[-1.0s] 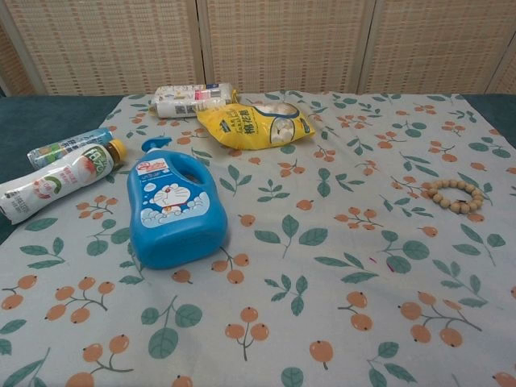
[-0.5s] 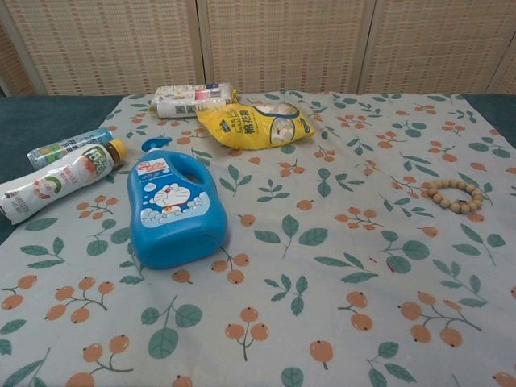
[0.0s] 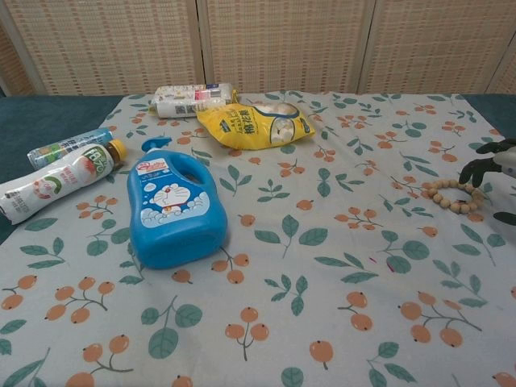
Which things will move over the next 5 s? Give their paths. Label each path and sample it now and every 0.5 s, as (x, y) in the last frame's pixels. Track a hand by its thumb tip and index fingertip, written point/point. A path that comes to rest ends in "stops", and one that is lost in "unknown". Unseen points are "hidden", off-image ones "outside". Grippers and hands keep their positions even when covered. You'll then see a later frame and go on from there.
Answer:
wooden bead bracelet: (456, 196) (456, 198) (463, 191) (431, 170) (408, 158) (398, 177) (394, 193) (392, 196) (391, 194) (396, 191) (413, 186)
five-fingered robot hand: (494, 215)/(476, 185) (477, 223)/(461, 203) (473, 198)/(466, 198) (436, 160)/(435, 160) (436, 126)/(400, 136) (435, 126)/(386, 152) (416, 155)/(392, 171) (408, 172)/(383, 174) (405, 182)/(361, 172) (413, 192)/(357, 181) (430, 202)/(403, 209)

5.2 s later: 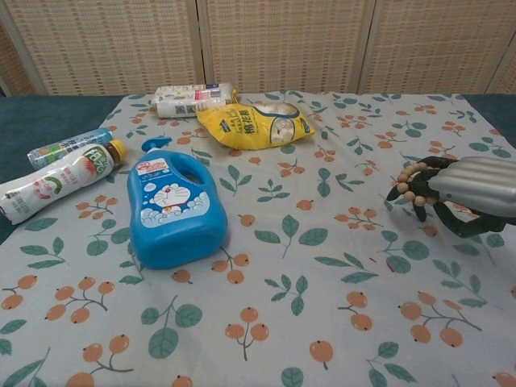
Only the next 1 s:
wooden bead bracelet: (419, 184) (438, 198) (444, 214)
five-fingered robot hand: (437, 206)/(422, 220) (476, 248)/(436, 213) (481, 245)/(454, 198)

